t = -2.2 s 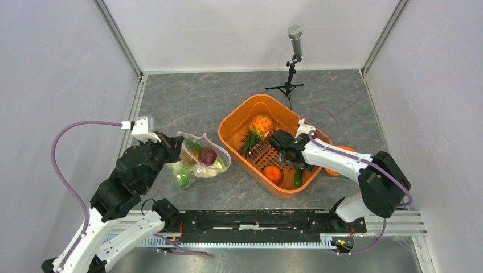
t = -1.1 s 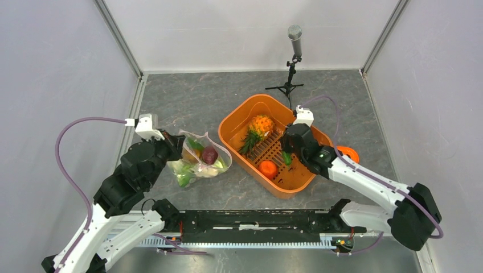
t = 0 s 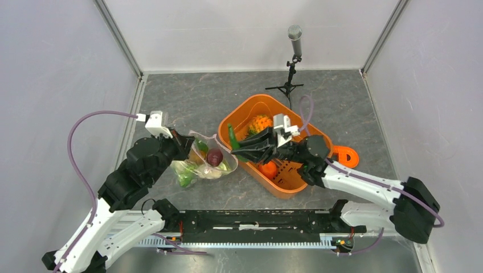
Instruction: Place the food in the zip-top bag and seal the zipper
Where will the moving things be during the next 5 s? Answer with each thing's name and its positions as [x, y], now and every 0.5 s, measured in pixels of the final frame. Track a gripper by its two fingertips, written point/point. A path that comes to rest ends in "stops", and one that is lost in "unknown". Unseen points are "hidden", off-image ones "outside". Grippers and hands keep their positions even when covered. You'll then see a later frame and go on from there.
clear zip-top bag with food: [202, 159] [201, 159] [198, 160] [198, 158] [198, 159] [198, 161] [199, 159] [204, 159] [218, 164] [226, 164] [220, 161]
green cucumber: [235, 143] [216, 149] [206, 149] [207, 150] [209, 157] [209, 163] [207, 162] [215, 161] [235, 162] [241, 159] [235, 161]
robot's left gripper: [193, 136]/[193, 136] [194, 137]/[194, 137] [192, 138]/[192, 138] [190, 136]/[190, 136] [184, 136]/[184, 136] [185, 136]/[185, 136] [185, 136]/[185, 136] [174, 134]/[191, 134] [155, 131]/[175, 135] [199, 146]/[214, 155] [199, 137]/[210, 140]
robot's right gripper: [231, 147]/[231, 145] [210, 152]/[210, 149] [210, 153]/[210, 150] [210, 157]/[212, 136] [220, 143]/[229, 124] [226, 158]/[236, 145] [226, 162]/[231, 156] [217, 133]/[217, 133] [210, 140]/[210, 140] [217, 126]/[217, 126] [213, 125]/[213, 125]

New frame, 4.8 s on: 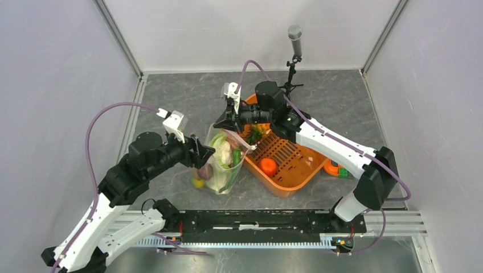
toy pineapple: [260, 130] [260, 130] [260, 130] [260, 130] [260, 130] [260, 129] [261, 128] [260, 125] [267, 110] [269, 98] [241, 110]
robot's left gripper: [199, 142]/[215, 149] [202, 138]/[209, 140] [204, 142]/[204, 142] [202, 141]/[202, 141] [200, 140]/[200, 140] stops
robot's right gripper: [214, 125]/[214, 125] [213, 125]/[213, 125] [215, 126]/[215, 126] [215, 129]/[219, 114] [255, 98]/[274, 91] [263, 106]/[280, 113] [262, 113]/[278, 123] [262, 116]/[272, 122] [270, 104]/[284, 108] [271, 91]/[287, 86] [246, 111]/[257, 94]

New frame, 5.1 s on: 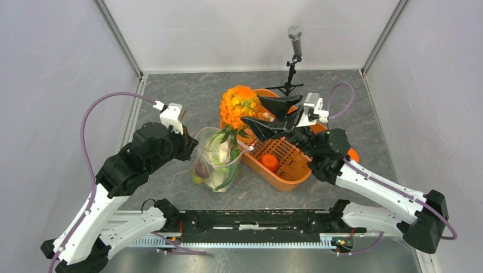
clear zip-top bag with food: [218, 160] [215, 161] [212, 161] [211, 162] [211, 160] [207, 159] [207, 158] [206, 158] [204, 159] [202, 158] [191, 156]
green cucumber: [234, 161] [231, 165] [228, 168] [228, 167] [228, 167] [218, 173] [217, 172] [217, 171] [216, 173] [214, 173] [206, 172]
toy pineapple: [237, 112] [224, 126] [212, 138] [209, 139] [207, 142] [205, 153] [204, 151] [203, 151] [205, 146] [206, 148] [196, 152]
robot's left gripper: [197, 141]/[197, 141] [197, 139]/[197, 139] [192, 138]/[192, 138] [190, 137]/[190, 137] [188, 137]/[188, 137] [185, 136]/[185, 136] [187, 135]/[187, 135] [187, 136]/[187, 136] [189, 137]/[189, 137] [187, 136]/[187, 136] [185, 139]/[185, 139]
robot's right gripper: [243, 114]/[254, 97] [222, 138]/[229, 120] [214, 144]/[220, 125] [211, 145]/[213, 125] [212, 151]/[211, 130] [222, 163]/[219, 138] [211, 158]/[213, 131] [208, 157]/[210, 135] [202, 153]/[206, 129] [208, 151]/[209, 136] [200, 156]/[199, 140]

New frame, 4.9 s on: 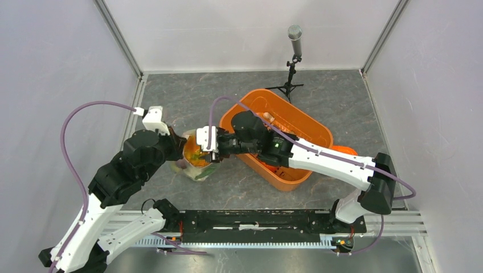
clear zip-top bag with food: [193, 156] [178, 157] [175, 162] [172, 166] [173, 170] [183, 165] [178, 166] [190, 147] [201, 156] [199, 173] [203, 176]
green cucumber: [206, 172] hidden [187, 176] [185, 178] [189, 180] [200, 176] [195, 178] hidden hidden hidden hidden
toy pineapple: [197, 152] [191, 151] [192, 148] [193, 150] [197, 151] [203, 149] [200, 153] [204, 142] [207, 144] [208, 153] [216, 154]
robot's left gripper: [185, 139]/[185, 139] [186, 140]/[186, 140] [186, 138]/[186, 138] [196, 135]/[196, 135] [204, 133]/[204, 133] [206, 134]/[206, 134] [206, 135]/[206, 135] [212, 138]/[212, 138] [213, 137]/[213, 137] [210, 137]/[210, 137] [203, 133]/[203, 133]
robot's right gripper: [199, 155]/[199, 140] [200, 157]/[201, 143] [201, 153]/[203, 143] [205, 147]/[205, 137] [211, 152]/[212, 139] [209, 153]/[209, 139] [209, 158]/[208, 148] [210, 145]/[214, 137] [215, 147]/[216, 138] [211, 151]/[210, 141] [221, 150]/[223, 132]

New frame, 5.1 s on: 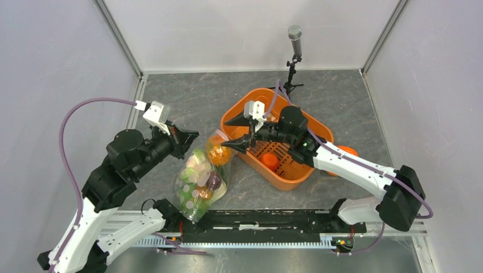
clear zip-top bag with food: [204, 177] [203, 176] [203, 176] [203, 176] [204, 175] [238, 170] [234, 172] [221, 166] [222, 166] [224, 167] [226, 166]
green cucumber: hidden hidden hidden hidden hidden [260, 182] [255, 182] [244, 173] [245, 173] [248, 174] [250, 173]
toy pineapple: [218, 155] [217, 153] [217, 153] [214, 152] [210, 151] [228, 159] [226, 160] [224, 154] [225, 156] stops
robot's left gripper: [198, 132]/[198, 132] [197, 134]/[197, 134] [198, 133]/[198, 133] [197, 134]/[197, 134] [178, 131]/[188, 131] [168, 131]/[191, 129] [160, 137]/[183, 135] [198, 141]/[217, 149] [205, 134]/[221, 151] [224, 141]/[225, 143] [220, 142]/[220, 142]
robot's right gripper: [221, 143]/[224, 124] [221, 144]/[226, 129] [221, 149]/[222, 142] [218, 142]/[218, 142] [211, 148]/[211, 148] [199, 165]/[199, 165] [204, 145]/[204, 145] [216, 133]/[216, 133] [214, 137]/[214, 137] [216, 139]/[216, 139] [220, 142]/[232, 120]

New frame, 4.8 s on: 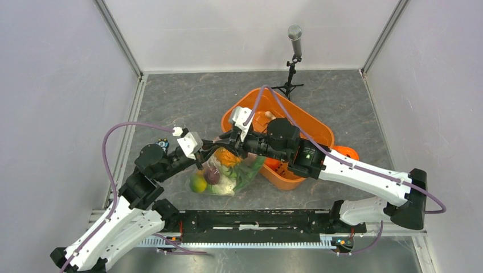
green cucumber: [250, 174] [249, 172] [248, 172] [247, 173] [245, 175] [244, 176] [243, 176] [245, 176] [246, 176] [241, 178] [239, 179]
toy pineapple: [228, 158] [226, 157] [225, 158] [224, 160] [222, 161] [222, 163] [220, 162] [219, 160] [216, 159] [212, 158] [211, 158]
robot's left gripper: [223, 141]/[223, 141] [217, 143]/[217, 143] [215, 145]/[215, 145] [216, 147]/[216, 147] [214, 150]/[214, 150] [213, 150]/[213, 150] [212, 150]/[212, 150] [209, 149]/[209, 149] [175, 131]/[196, 147] [215, 124]/[226, 149] [233, 136]/[233, 163]
robot's right gripper: [216, 141]/[218, 136] [255, 132]/[269, 111] [276, 152]/[280, 136] [265, 156]/[265, 138] [259, 160]/[259, 144] [259, 157]/[258, 150] [258, 155]/[258, 152] [258, 151]/[258, 151] [257, 147]/[257, 147] [249, 154]/[249, 154] [246, 155]/[246, 155]

